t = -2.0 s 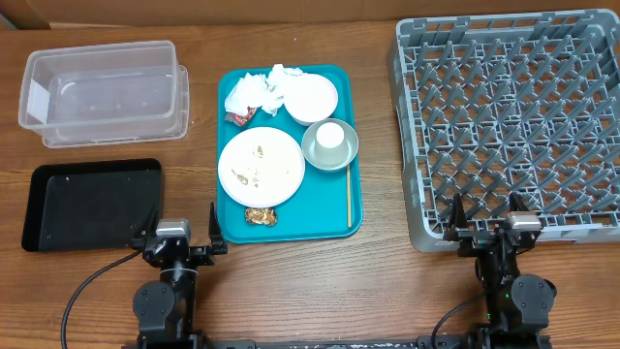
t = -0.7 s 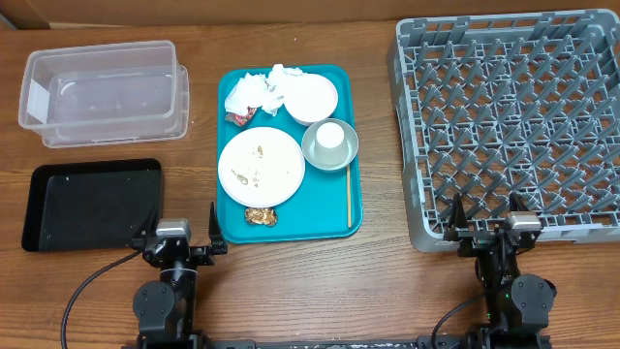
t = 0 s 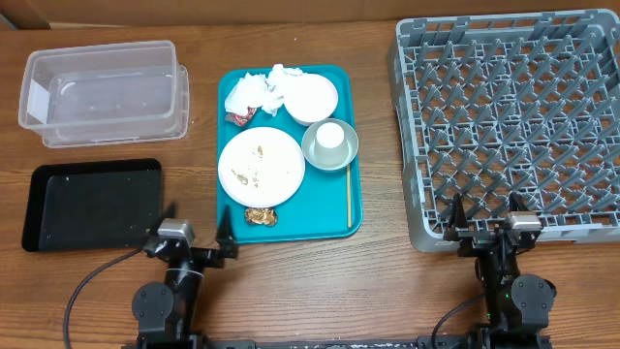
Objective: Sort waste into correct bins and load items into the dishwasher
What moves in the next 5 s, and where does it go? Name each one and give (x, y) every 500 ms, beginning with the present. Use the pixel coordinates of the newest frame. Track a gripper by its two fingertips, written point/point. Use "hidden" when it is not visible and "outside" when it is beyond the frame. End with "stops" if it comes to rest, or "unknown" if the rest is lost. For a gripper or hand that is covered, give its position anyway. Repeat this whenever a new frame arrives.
robot's left gripper: (181, 203)/(230, 207) (230, 203)/(253, 221) (237, 203)/(266, 212) (243, 198)/(277, 181) (214, 227)/(264, 208) (232, 214)/(280, 205) (239, 222)/(283, 221) (238, 219)/(282, 219) (245, 217)/(280, 218) (247, 220)/(275, 221) (228, 205)/(260, 204)

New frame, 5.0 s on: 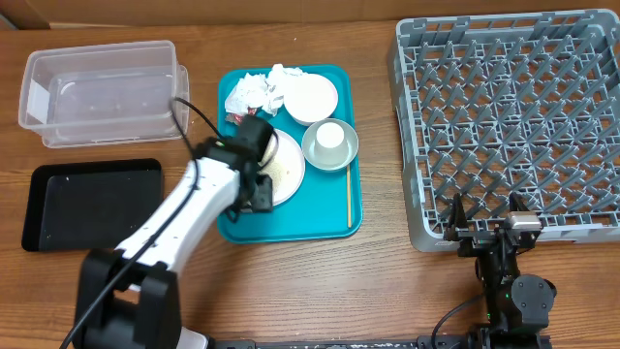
brown food piece: hidden hidden (103, 220) hidden (54, 238) stops
large white plate: (261, 167) (261, 167) (261, 167) (261, 167) (261, 167) (261, 167) (261, 167) (252, 173) (237, 160) (223, 147) (157, 152)
rice with food scraps: (251, 167) (251, 167) (251, 167) (251, 167) (251, 167) hidden hidden hidden hidden (210, 142) hidden
robot's left gripper: (228, 205)/(260, 204) (137, 199)/(167, 181) (74, 228)/(104, 187) (120, 196)/(150, 161) (245, 182)/(291, 181) (272, 188)/(295, 196) (280, 193)/(293, 199) (284, 196)/(285, 197) (280, 178)/(280, 178) (267, 160)/(267, 160) (198, 140)/(199, 140)

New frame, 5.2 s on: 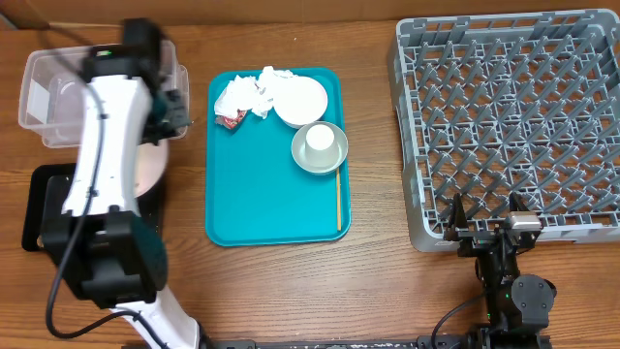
large white plate: (126, 156) (92, 177) (98, 172) (90, 176) (78, 173) (112, 172) (178, 179) (233, 187) (242, 197) (250, 194) (253, 195)
rice with food scraps: hidden (94, 199) (99, 207) (105, 212) stops
robot's left gripper: (166, 136)/(166, 136) (116, 145)/(117, 145) (98, 143)/(99, 143) (78, 154)/(78, 153) (55, 158)/(55, 158) (74, 152)/(73, 152) (182, 144)/(182, 144) (275, 188)/(276, 188) (278, 198)/(279, 198) (270, 192)/(301, 195) (253, 143)/(303, 148)

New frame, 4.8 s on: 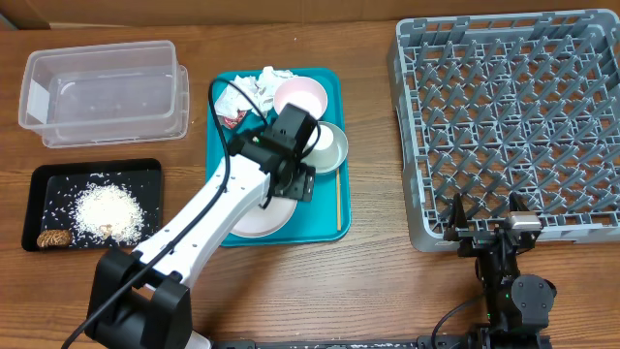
crumpled white napkin: (235, 96) (235, 96) (235, 96) (235, 96) hidden hidden hidden (221, 45) (154, 63) (124, 111) (121, 121)
robot's left gripper: (258, 182)/(300, 188) (253, 95)/(306, 94) (231, 55)/(279, 51) (230, 74)/(267, 69) (234, 89)/(261, 85) (237, 88)/(258, 84) (246, 92)/(246, 92) (229, 39)/(229, 39) (141, 53)/(141, 53) (85, 91)/(120, 70) (208, 70)/(244, 59)

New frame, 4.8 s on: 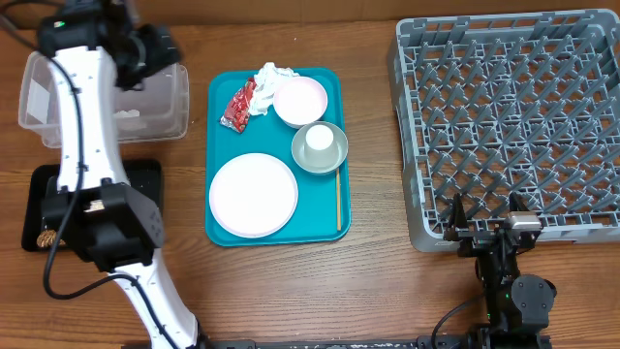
crumpled white napkin: (269, 89) (269, 89) (269, 89) (269, 89) (269, 89) (269, 89) (269, 89) (239, 73) (208, 57) (171, 50) (105, 80)
red wrapper: (238, 106) (238, 106) (238, 106) (238, 106) (238, 106) (238, 106) (238, 106) (238, 111) (238, 115) stops
robot's left gripper: (160, 72)/(194, 53) (233, 68)/(265, 65) (238, 96)/(260, 93) (243, 94)/(261, 92) (247, 94)/(266, 92) (248, 97)/(267, 95) (256, 99)/(263, 99) (261, 105)/(261, 105) (240, 50)/(240, 50) (124, 25)/(124, 25) (75, 68)/(111, 47)

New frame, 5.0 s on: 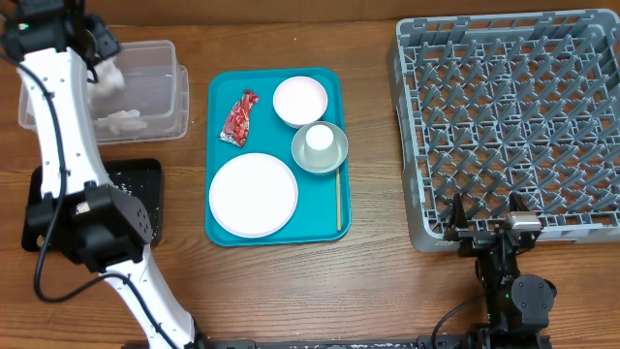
crumpled white napkin: (105, 80) (105, 88) (105, 94) stops
red wrapper: (238, 119) (238, 119) (238, 119) (239, 120) (241, 121) (232, 94) (174, 75) (145, 85) (151, 98) stops
robot's left gripper: (75, 68)/(111, 47) (126, 59)/(165, 32) (221, 84)/(265, 82) (223, 114)/(252, 114) (236, 121)/(255, 121) (237, 106)/(237, 106) (136, 27)/(146, 24) (91, 78)/(131, 50) (181, 72)/(220, 56) (254, 95)/(298, 94) (255, 102)/(302, 103)

